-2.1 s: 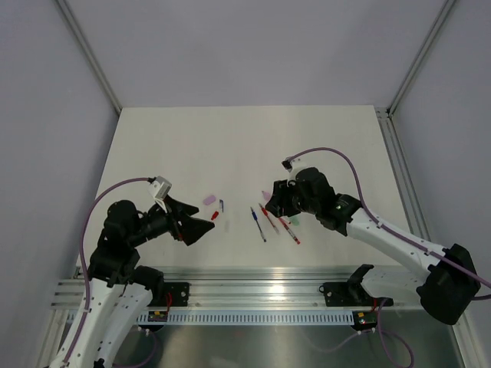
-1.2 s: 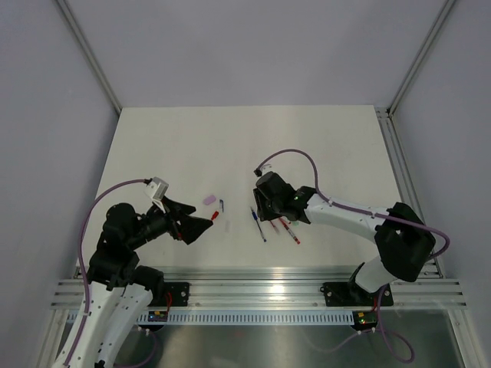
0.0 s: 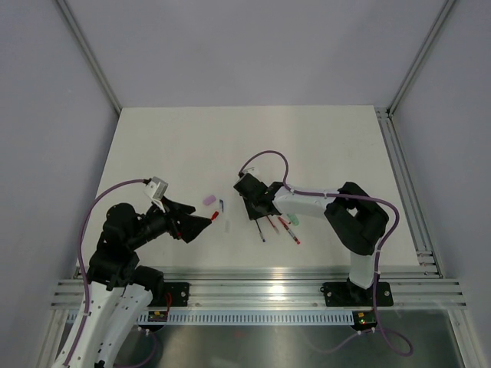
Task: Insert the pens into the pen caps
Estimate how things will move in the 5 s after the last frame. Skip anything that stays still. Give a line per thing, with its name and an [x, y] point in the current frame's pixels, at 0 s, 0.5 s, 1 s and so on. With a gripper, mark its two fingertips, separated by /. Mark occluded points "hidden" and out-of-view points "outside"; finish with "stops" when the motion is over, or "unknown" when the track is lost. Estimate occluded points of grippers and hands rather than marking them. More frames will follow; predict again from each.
blue pen: [258, 225] [239, 184] [206, 195] [200, 201] [199, 202] [191, 199] [185, 198] stops
blue pen cap: [222, 205] [222, 205] [222, 205] hidden hidden [222, 205] [222, 205] [222, 205] [222, 205] [228, 205] [234, 203]
robot's left gripper: [195, 208]/[210, 219] [200, 211]/[213, 219] [204, 212]/[214, 220] [206, 214]/[210, 217] [206, 217]/[207, 217] [199, 213]/[200, 213] [194, 211]/[195, 211] stops
robot's right gripper: [255, 213]/[255, 213] [238, 170]/[238, 170] [207, 183]/[207, 183] [200, 188]/[200, 188] [198, 195]/[206, 192] [218, 200]/[224, 198] [225, 200]/[228, 199] [221, 201]/[224, 200] [222, 203]/[223, 202] [223, 202]/[225, 201] [235, 201]/[237, 200]

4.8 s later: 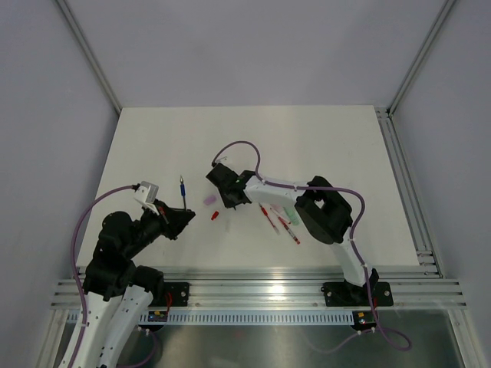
blue pen: [183, 198] [183, 198] [186, 197] [201, 201] [212, 204] [214, 205] [214, 205] stops
blue pen cap: [233, 204] [236, 202] [242, 204] [247, 196] [235, 174] [224, 171] [214, 172] [212, 175] [212, 178] [213, 182] [214, 187]
robot's left gripper: [192, 211]/[193, 211] [192, 211]/[193, 211] [194, 211]/[195, 211] [209, 210]/[210, 211] [222, 217]/[222, 217] [223, 219]/[223, 219] [223, 219]/[223, 219] [223, 219]/[223, 219] [223, 219]/[223, 219] stops
robot's right gripper: [231, 202]/[233, 201] [237, 199]/[239, 198] [243, 200]/[243, 200] [249, 193]/[249, 193] [240, 166]/[240, 166] [222, 161]/[222, 161] [215, 167]/[215, 167] [213, 169]/[213, 169] [215, 172]/[215, 172] [214, 177]/[214, 177] [216, 184]/[216, 184]

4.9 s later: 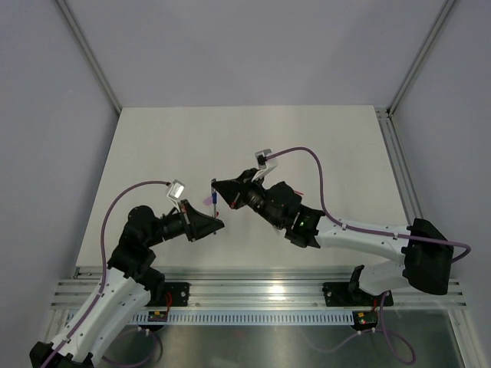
blue pen: [215, 209] [216, 211] [218, 208] [219, 208] [231, 199] [283, 185] [323, 177] [328, 180] [333, 178] stops
blue pen cap: [213, 187] [216, 189] [220, 185] [221, 185] [230, 177] [285, 168] hidden [326, 166] [330, 165] stops
robot's left gripper: [222, 222]/[223, 222] [223, 223]/[223, 224] [224, 221]/[225, 221] [223, 222]/[224, 223] [210, 219]/[223, 230] [202, 217]/[217, 230] [199, 217]/[214, 232] [200, 218]/[214, 235] [199, 218]/[214, 234] [198, 215]/[214, 230] [194, 211]/[213, 222]
robot's right gripper: [215, 183]/[215, 183] [218, 186]/[218, 186] [221, 183]/[221, 183] [221, 184]/[221, 184] [232, 168]/[232, 168] [314, 152]/[314, 152] [327, 160]/[327, 160] [328, 165]/[328, 165] [324, 162]/[327, 162] [321, 158]/[327, 158] [283, 186]/[290, 185]

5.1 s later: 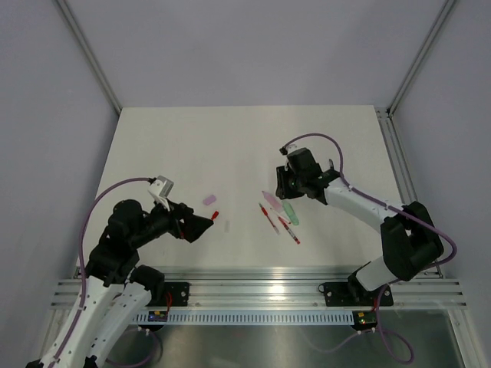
red pen with clear barrel: [269, 219] [269, 219] [269, 219] [268, 219] [262, 214] [230, 191] [215, 195] [206, 199] [202, 201] [202, 208] [201, 210]
robot's left gripper: [193, 210]/[212, 220] [191, 210]/[211, 216] [189, 209]/[210, 215] [188, 208]/[209, 214] [189, 208]/[209, 214] [205, 206]/[220, 213] [213, 209]/[217, 211] [212, 211]/[213, 211] [206, 211]/[207, 211] [207, 221]/[207, 221] [205, 222]/[206, 223]
robot's right gripper: [278, 193]/[285, 192] [273, 206]/[276, 205] [264, 211]/[269, 209] [262, 210]/[266, 209] [264, 211]/[264, 211] [231, 181]/[231, 181] [207, 188]/[207, 188] [207, 189]/[210, 189] [266, 177]/[269, 176] [298, 187]/[303, 185] [292, 190]/[298, 186]

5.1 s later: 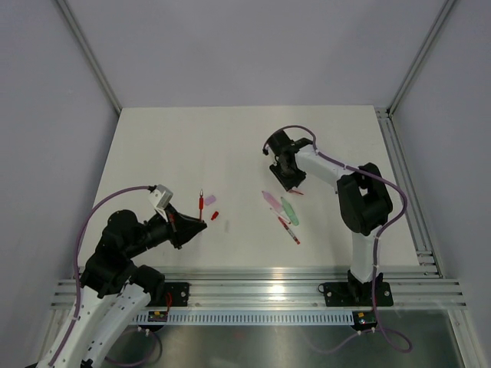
red pen with clear barrel: [201, 210] [201, 210] [201, 210] [201, 210] [201, 210] [201, 210] [201, 210] [205, 209] [213, 209] stops
slim red pen cap: [296, 192] [296, 192] [296, 192] [295, 190] [296, 188] [296, 186] [296, 186] [290, 182] [255, 177] [228, 176] [220, 184]
robot's left gripper: [205, 222]/[206, 223] [205, 222]/[206, 223] [205, 222]/[206, 223] [205, 222]/[206, 223] [205, 222]/[206, 223] [205, 222]/[205, 222] [205, 222]/[206, 222] [208, 221]/[209, 221] [217, 221]/[217, 222] stops
robot's right gripper: [290, 190]/[296, 186] [293, 193]/[298, 190] [292, 195]/[297, 192] [293, 194]/[297, 191] [294, 191]/[299, 188] [294, 187]/[297, 185] [295, 185]/[295, 185] [293, 177]/[293, 177] [251, 178]/[251, 178] [230, 174]/[230, 174] [222, 182]/[222, 182]

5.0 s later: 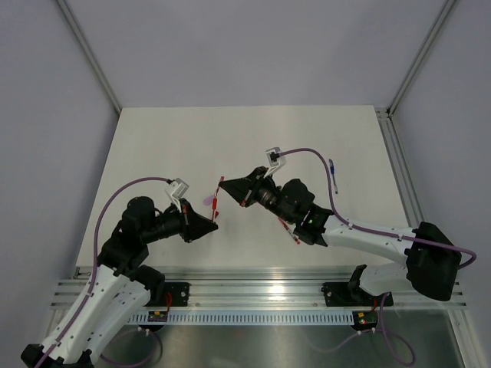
slim red pen cap: [220, 184] [216, 185] [216, 189] [214, 186] [215, 186] [219, 182] [218, 187] [219, 193] [220, 199] [218, 201] [213, 201]
robot's right gripper: [222, 182]/[222, 182] [219, 182]/[219, 182] [217, 186]/[217, 186] [215, 183]/[215, 183] [217, 184]/[217, 184] [220, 180]/[220, 180] [219, 184]/[219, 184] [220, 193]/[220, 193] [220, 199]/[220, 199] [219, 201]/[219, 201] [216, 202]/[216, 202]

